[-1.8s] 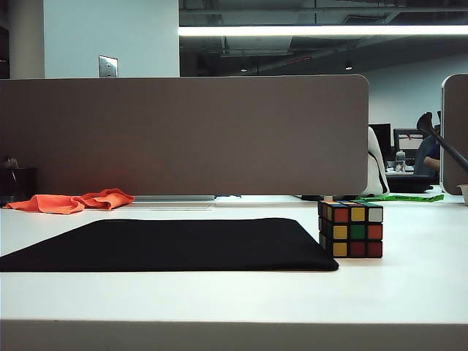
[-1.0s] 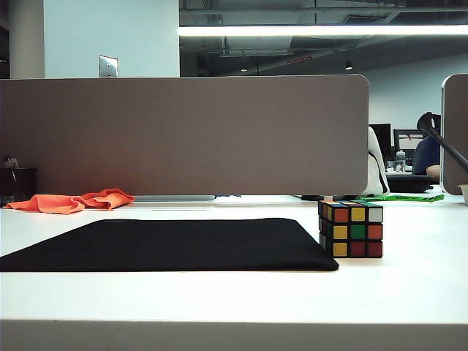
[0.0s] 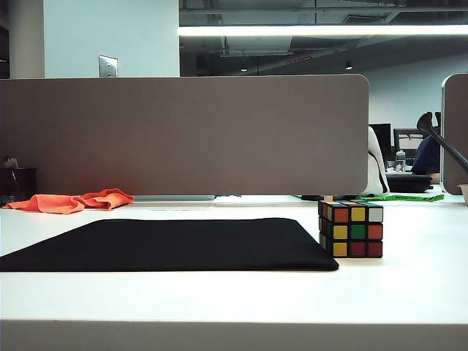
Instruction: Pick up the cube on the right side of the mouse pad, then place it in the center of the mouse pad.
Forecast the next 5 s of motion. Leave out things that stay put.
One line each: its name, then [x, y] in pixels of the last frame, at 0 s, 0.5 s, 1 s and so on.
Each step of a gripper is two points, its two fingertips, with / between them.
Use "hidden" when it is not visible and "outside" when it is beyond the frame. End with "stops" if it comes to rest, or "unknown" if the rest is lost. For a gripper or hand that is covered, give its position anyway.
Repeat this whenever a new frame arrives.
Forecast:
Rubik's cube: [350, 229] [350, 229] [350, 229] [350, 229] [352, 229] [355, 230] [358, 230] [359, 230] [363, 230] [348, 208] [284, 160]
robot's left gripper: outside [11, 101]/[11, 101] [11, 101]/[11, 101] [11, 101]/[11, 101] [9, 103]/[9, 103] stops
robot's right gripper: outside outside [381, 124]/[404, 125] [331, 173]/[376, 174] [312, 198]/[368, 203] [299, 212]/[355, 215] [294, 219]/[352, 223] [305, 232]/[365, 234] [316, 235]/[358, 236] [310, 223]/[352, 226] [257, 151]/[294, 160]

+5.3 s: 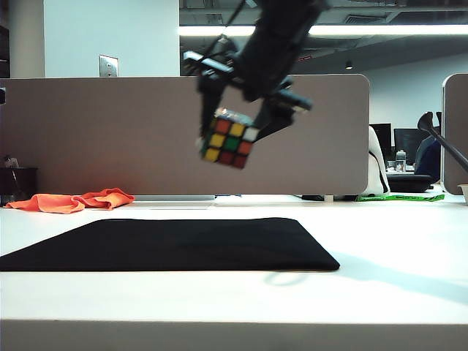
Rubik's cube: [229, 139] [185, 162] [184, 182] [191, 196] [190, 210] [188, 217] [184, 217] stops
robot's left gripper: [6, 106]/[6, 106] [4, 106]/[4, 106] outside outside outside outside outside outside outside outside outside
robot's right gripper: [194, 127]/[232, 141] [133, 156]/[173, 169] [144, 175]/[184, 184] [148, 192]/[188, 200] [149, 204]/[188, 212] [141, 205]/[189, 215] [165, 155]/[209, 167] [249, 99]/[250, 99] [302, 33]/[303, 33] [391, 45]/[392, 45] [466, 67]/[467, 67]

